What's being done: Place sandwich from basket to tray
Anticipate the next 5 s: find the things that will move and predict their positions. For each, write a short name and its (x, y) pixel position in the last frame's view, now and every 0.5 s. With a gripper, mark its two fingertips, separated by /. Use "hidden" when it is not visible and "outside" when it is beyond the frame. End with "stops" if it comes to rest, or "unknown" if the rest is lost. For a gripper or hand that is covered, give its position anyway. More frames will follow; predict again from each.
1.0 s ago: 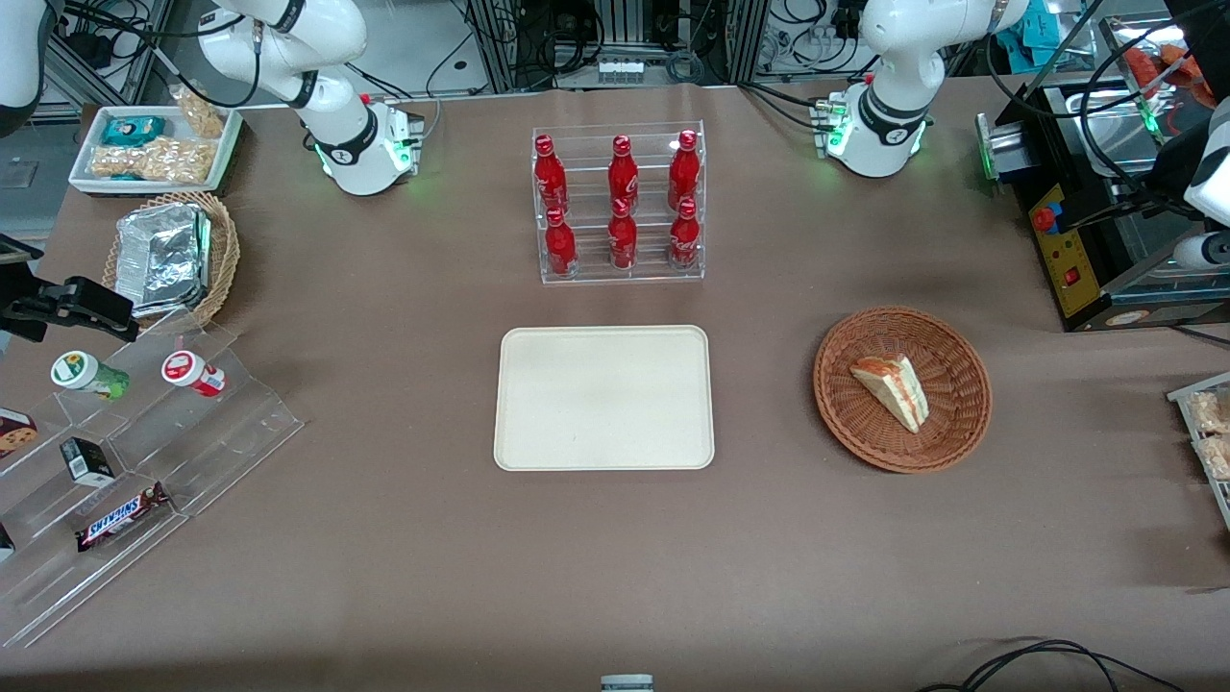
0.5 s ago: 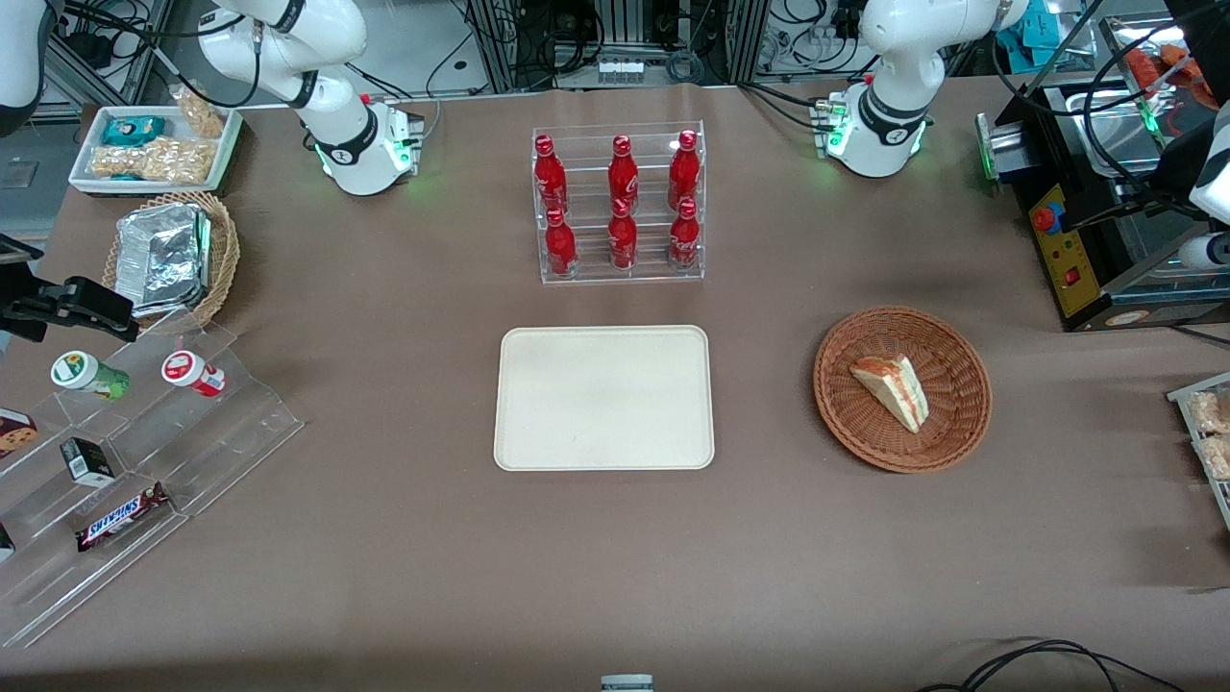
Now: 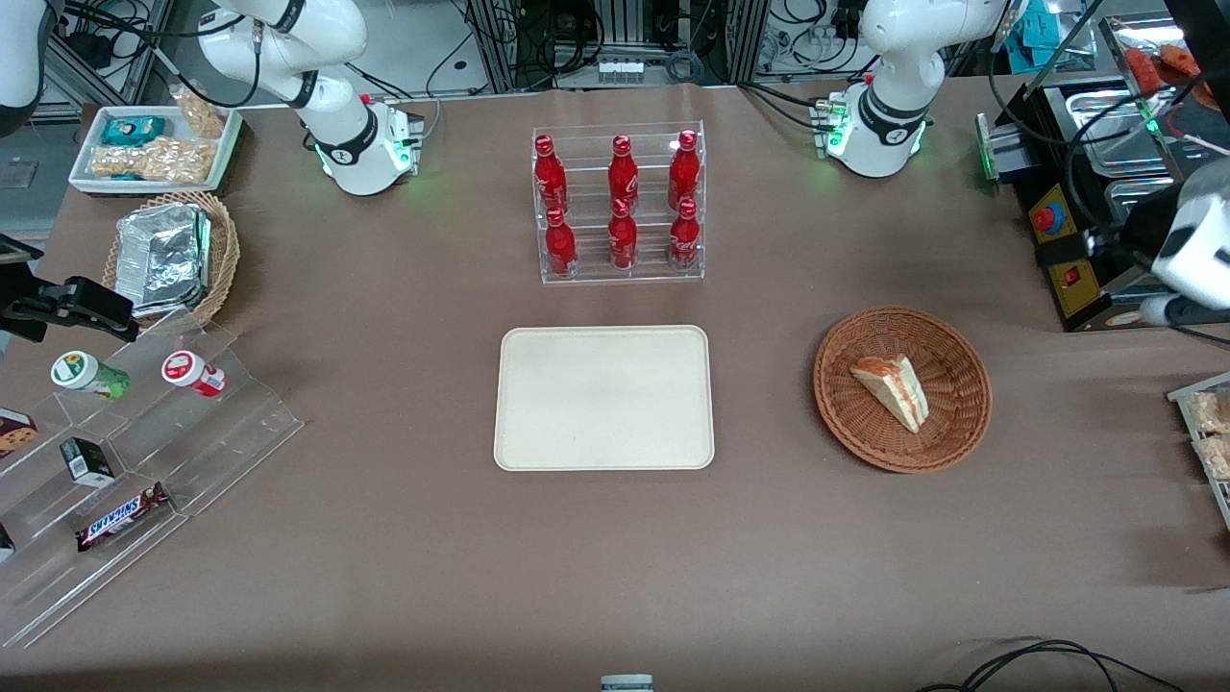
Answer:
wedge sandwich: (892, 390) (892, 390) (892, 390) (892, 390) (892, 390) (895, 385) (832, 360) (669, 361) (618, 379) (597, 384) (596, 383)
gripper: (1039, 260)/(1109, 245) (964, 372)/(1015, 347) (912, 390)/(951, 359) (895, 395)/(930, 363) (875, 388)/(910, 358) (884, 376)/(897, 365) (828, 339)/(837, 335) (660, 330)/(669, 329) (596, 365)/(607, 363) (573, 371)/(618, 363) (669, 358)/(730, 340)

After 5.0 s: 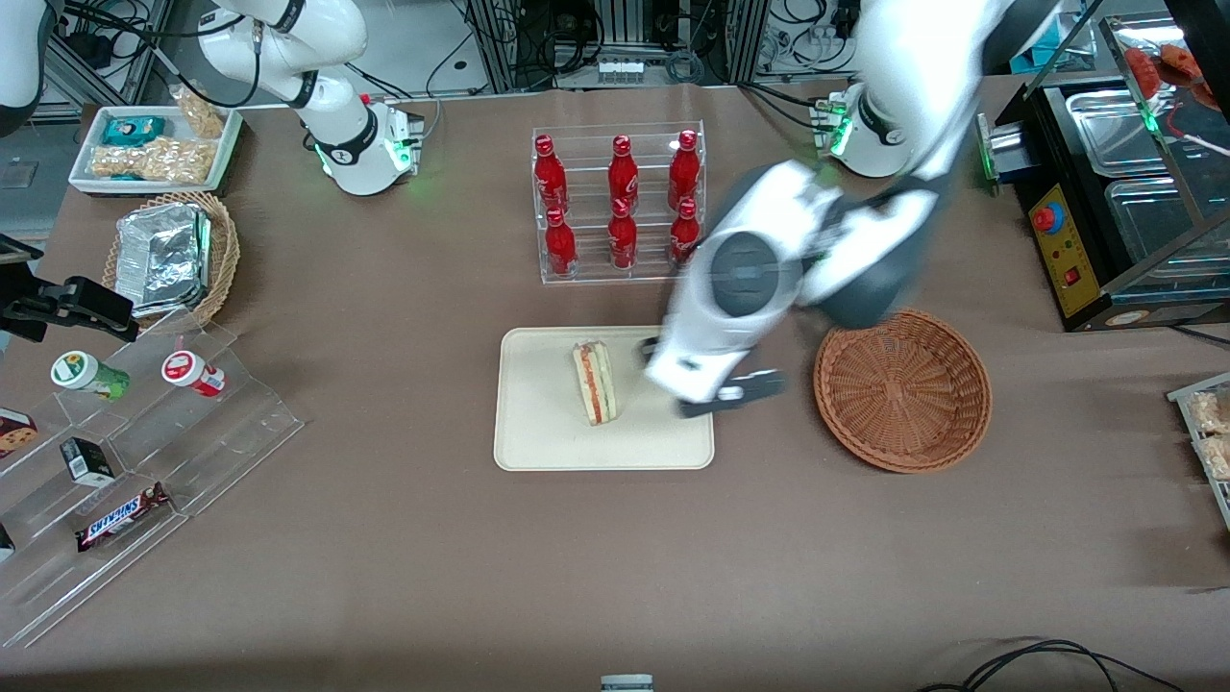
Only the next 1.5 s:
gripper: (656, 362)/(716, 345) (911, 319)/(979, 302) (1000, 282)/(1070, 264) (1036, 262)/(1113, 247)

